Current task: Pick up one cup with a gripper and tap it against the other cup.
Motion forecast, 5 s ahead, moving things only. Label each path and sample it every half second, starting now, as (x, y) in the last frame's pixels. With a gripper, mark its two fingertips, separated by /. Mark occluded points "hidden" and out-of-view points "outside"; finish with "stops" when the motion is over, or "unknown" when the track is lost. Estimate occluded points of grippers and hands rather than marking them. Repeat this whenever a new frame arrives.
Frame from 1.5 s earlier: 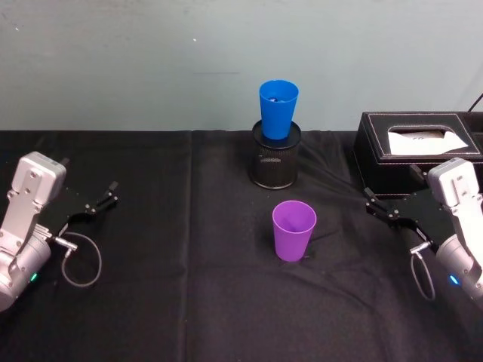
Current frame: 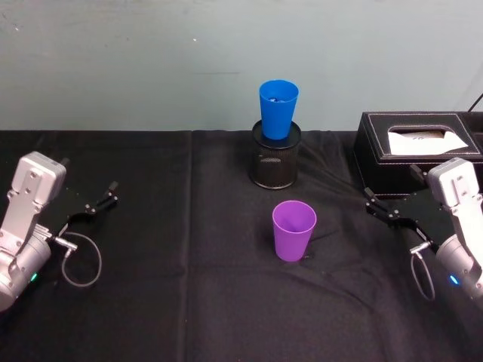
robot's right gripper: (368, 192)/(411, 169) (368, 192)/(411, 169) (368, 192)/(411, 169) (368, 192)/(411, 169) (370, 186)/(414, 163) (352, 234)/(390, 205) (323, 268)/(356, 234) (299, 260)/(331, 228) (280, 245)/(312, 215) (273, 236)/(306, 207) (273, 234)/(306, 206)

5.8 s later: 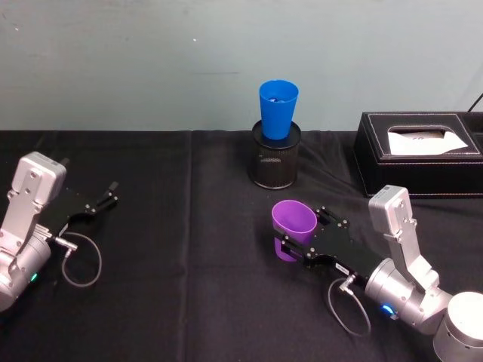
purple plastic cup: (293, 229) (295, 197) (296, 181) (295, 175) (295, 168) stops
robot's right gripper: (276, 230)/(301, 209) (277, 205)/(302, 182) (278, 167)/(305, 145) (276, 164)/(303, 141) stops

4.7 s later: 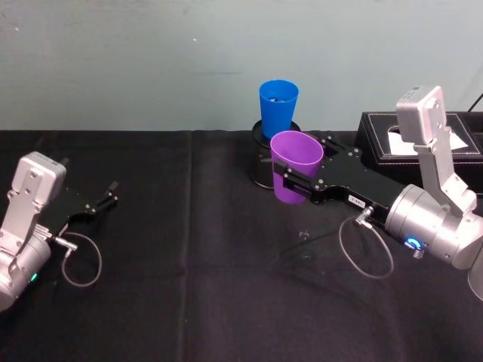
purple plastic cup: (295, 166) (295, 166) (295, 166) (295, 166) (295, 166) (295, 166) (292, 169) (287, 167) (275, 151) (270, 139) (272, 131)
robot's right gripper: (276, 164)/(303, 141) (276, 164)/(303, 141) (276, 164)/(303, 141) (276, 164)/(303, 141) (276, 164)/(303, 141) (276, 164)/(303, 141) (276, 164)/(303, 141) (270, 165)/(296, 145) (255, 150)/(281, 131) (253, 133)/(279, 117) (255, 127)/(281, 112)

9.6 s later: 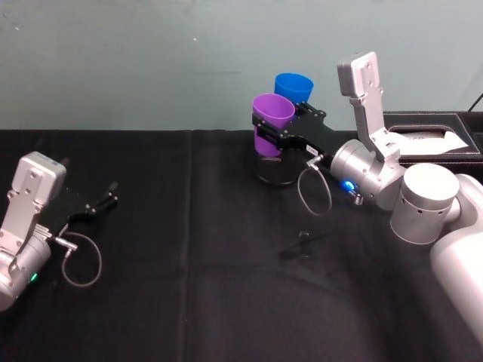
purple plastic cup: (272, 124) (272, 124) (272, 124) (272, 131) (270, 141) (276, 155) (285, 174) (293, 196) (295, 216) (293, 225) (293, 228)
blue plastic cup: (291, 102) (291, 102) (291, 102) (287, 104) (282, 108) stops
robot's right gripper: (255, 118)/(282, 103) (255, 118)/(282, 103) (255, 118)/(282, 103) (253, 123)/(279, 108) (252, 134)/(278, 118) (258, 149)/(284, 131) (268, 170)/(294, 151) (277, 190)/(302, 170) (279, 216)/(304, 194) (275, 225)/(300, 203) (276, 226)/(300, 205)

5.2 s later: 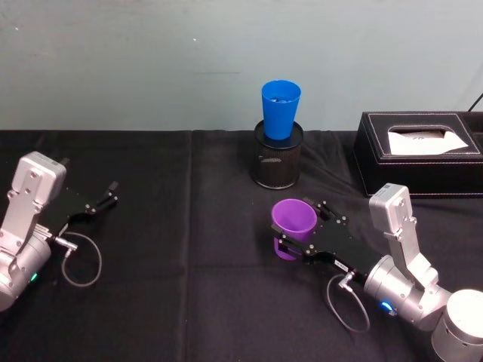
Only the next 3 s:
robot's right gripper: (274, 228)/(302, 204) (272, 223)/(306, 194) (288, 191)/(326, 166) (327, 181)/(371, 168) stops

